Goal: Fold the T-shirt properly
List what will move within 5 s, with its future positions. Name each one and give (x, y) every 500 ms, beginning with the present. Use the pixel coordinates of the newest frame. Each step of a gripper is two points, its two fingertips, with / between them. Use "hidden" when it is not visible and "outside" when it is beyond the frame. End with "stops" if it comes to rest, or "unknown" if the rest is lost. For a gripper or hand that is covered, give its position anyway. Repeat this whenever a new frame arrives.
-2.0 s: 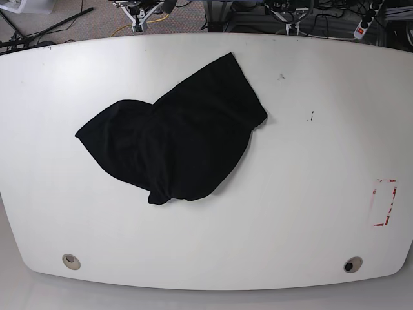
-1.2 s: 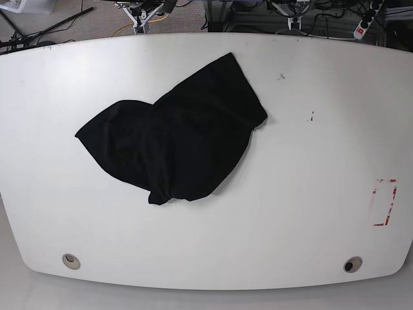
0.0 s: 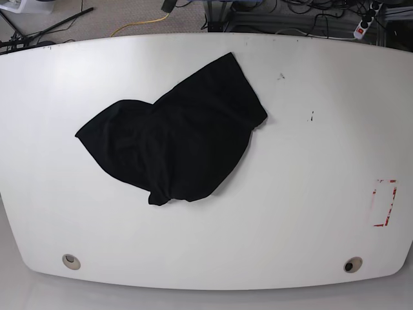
robot's left gripper: outside (337, 6)/(310, 2) (343, 31)/(315, 28) (341, 55)/(312, 53) (345, 74)/(310, 73) (346, 77)/(311, 76) (345, 77)/(311, 76) (346, 79)/(312, 76) (347, 83)/(312, 81) (347, 82)/(312, 80) (347, 85)/(312, 83)
robot's right gripper: outside outside (122, 33)/(111, 34) (128, 87)/(113, 88) (144, 127)/(121, 136) (131, 143)/(111, 148) (148, 137)/(131, 139) (154, 137)/(136, 140) (171, 139)/(154, 144) (148, 145)/(130, 147) (160, 136)/(144, 138)

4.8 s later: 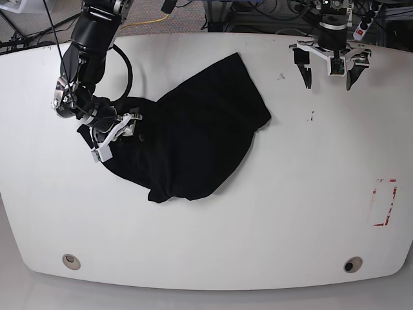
black T-shirt: (182, 132) (186, 131) (189, 129) (187, 131) (179, 150) (176, 179) (181, 196) (181, 207) (182, 216) stops
robot's left gripper: (347, 86)/(312, 84) (347, 85)/(312, 83) (347, 85)/(312, 83) (346, 88)/(312, 87) (328, 91)/(294, 88) (297, 100)/(263, 92) (257, 117)/(223, 106) (230, 129)/(198, 118) (225, 152)/(195, 141) (245, 159)/(213, 150) (256, 175)/(224, 166)
robot's right gripper: (149, 139)/(133, 140) (171, 135)/(154, 138) (169, 136)/(159, 138) (162, 134)/(161, 134) (166, 208)/(165, 208) (188, 284)/(187, 285) outside outside outside outside outside

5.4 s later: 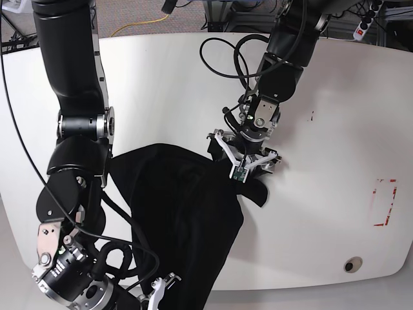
black T-shirt: (183, 216) (181, 216) (177, 216) (184, 226) (241, 251) (239, 274) (224, 237) (210, 200) (203, 171) (208, 152) (213, 144)
robot's left gripper: (251, 180)/(221, 170) (236, 176)/(231, 174) (253, 189)/(252, 189) (288, 223)/(287, 223) (351, 276)/(350, 276) outside (355, 286)/(353, 286) (319, 200)/(318, 200) (311, 139)/(310, 139) (315, 107)/(314, 106) (316, 97)/(315, 97)
robot's right gripper: outside outside outside outside outside outside outside (72, 220)/(71, 220) (84, 149)/(83, 149) (89, 115)/(88, 115) (98, 100)/(90, 100)

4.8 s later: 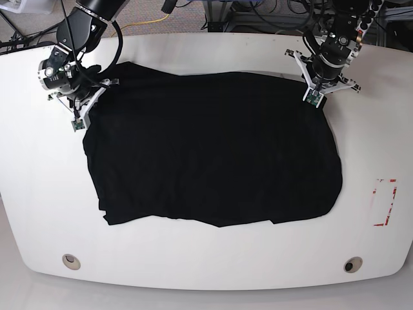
black T-shirt: (210, 146) (217, 140) (217, 140) (217, 140) (221, 141) (223, 140) (223, 140) (223, 140) (221, 140) (222, 140) (225, 138)
robot's left gripper: (313, 97)/(312, 97) (321, 99)/(320, 98) (313, 97)/(312, 97) (317, 100)/(301, 91) (364, 102)/(347, 98) (382, 96)/(367, 97) (371, 98)/(358, 99) (351, 106)/(338, 107) (337, 111)/(324, 110) (329, 108)/(329, 108) (356, 104)/(355, 104)
robot's right gripper: (95, 104)/(94, 104) (106, 100)/(79, 96) (106, 82)/(88, 74) (120, 76)/(102, 69) (134, 83)/(119, 76) (133, 77)/(127, 74) (133, 77)/(127, 74) (133, 78)/(127, 75) (133, 78)/(127, 75) (131, 78)/(124, 75) (128, 75)/(126, 75)

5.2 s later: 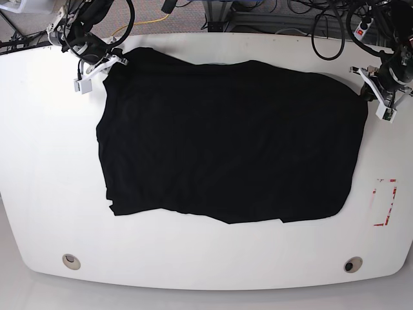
black T-shirt: (226, 138) (241, 128) (235, 127) (232, 126) (232, 126) (232, 126) (232, 126) (233, 126) (240, 129) (207, 157) (192, 192)
robot's left gripper: (365, 101)/(364, 101) (391, 92)/(391, 92) (359, 93)/(358, 93) (387, 91)/(370, 87) (371, 82)/(357, 81) (359, 78)/(346, 78) (343, 81)/(341, 80) (359, 78)/(357, 78) (364, 93)/(363, 92) (330, 163)/(328, 162) (329, 223)/(327, 222)
robot's right gripper: (127, 75)/(127, 75) (128, 73)/(128, 73) (121, 77)/(121, 77) (122, 78)/(122, 78) (128, 80)/(128, 80) (128, 81)/(127, 81) (127, 81)/(127, 81) (125, 83)/(125, 83) (126, 87)/(125, 87) (100, 142)/(99, 142) (75, 199)/(75, 199)

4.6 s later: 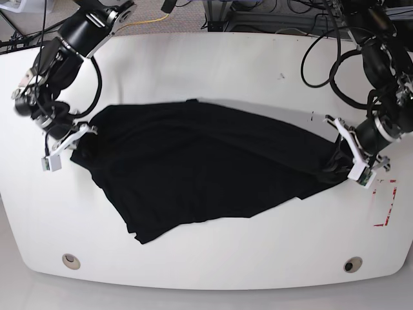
black T-shirt: (201, 163) (190, 199) (202, 226) (214, 253) (200, 222) (206, 174) (216, 148) (225, 128) (222, 133) (225, 134) (228, 132)
robot's left gripper: (327, 173)/(326, 173) (330, 233)/(329, 232) (364, 288)/(363, 287) outside/(385, 309) (362, 251)/(361, 250) (343, 172)/(342, 171) (351, 104)/(350, 103) (355, 85)/(354, 85) (358, 111)/(356, 111) stops
robot's right gripper: (94, 155)/(93, 155) (72, 215)/(72, 215) (60, 283)/(60, 283) (48, 309)/(47, 309) (56, 236)/(55, 236) (82, 155)/(81, 155) (94, 109)/(94, 109) (100, 87)/(99, 87) (101, 97)/(101, 97) (111, 96)/(103, 94) (122, 70)/(108, 65)

